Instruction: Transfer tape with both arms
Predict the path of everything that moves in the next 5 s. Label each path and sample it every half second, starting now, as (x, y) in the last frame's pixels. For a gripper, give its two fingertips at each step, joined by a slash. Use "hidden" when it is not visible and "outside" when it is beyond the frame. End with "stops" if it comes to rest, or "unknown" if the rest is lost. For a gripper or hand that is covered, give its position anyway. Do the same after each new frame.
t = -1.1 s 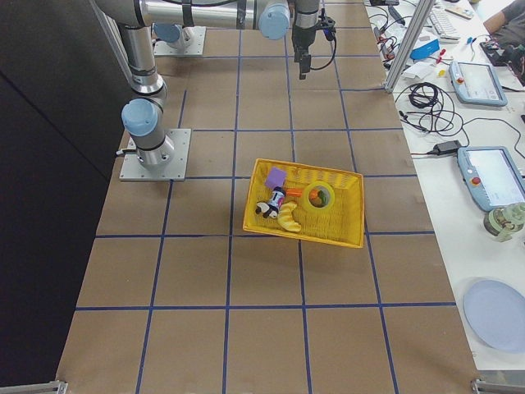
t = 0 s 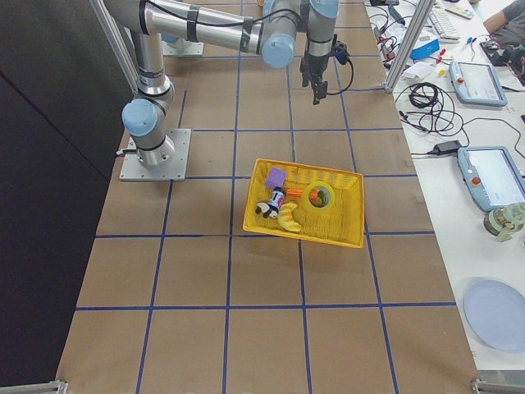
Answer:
yellow tape roll: (318, 197) (318, 197) (318, 197) (317, 197) (316, 187) (318, 161) (308, 126) (292, 87) (285, 75) (283, 79) (282, 81)
right gripper: (316, 104)/(320, 98) (318, 142)/(323, 137) (321, 179)/(325, 175) (320, 199)/(324, 195) (318, 188)/(320, 184) (319, 155)/(321, 151) (309, 118)/(310, 114) (291, 79)/(292, 76) (292, 68)/(293, 64) (302, 72)/(303, 66) (308, 75)/(308, 68)

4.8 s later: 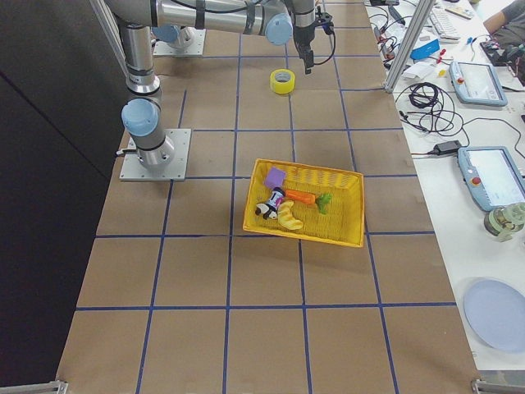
yellow tape roll: (282, 81) (282, 81) (282, 81) (287, 60) hidden hidden hidden hidden hidden hidden hidden
right gripper: (308, 74)/(308, 67) (307, 77)/(307, 70) (304, 79)/(305, 72) (292, 84)/(293, 77) (291, 77)/(293, 70) stops
left gripper: outside (284, 68)/(284, 63) (279, 77)/(279, 72) (286, 55)/(286, 51) outside outside outside outside outside outside outside

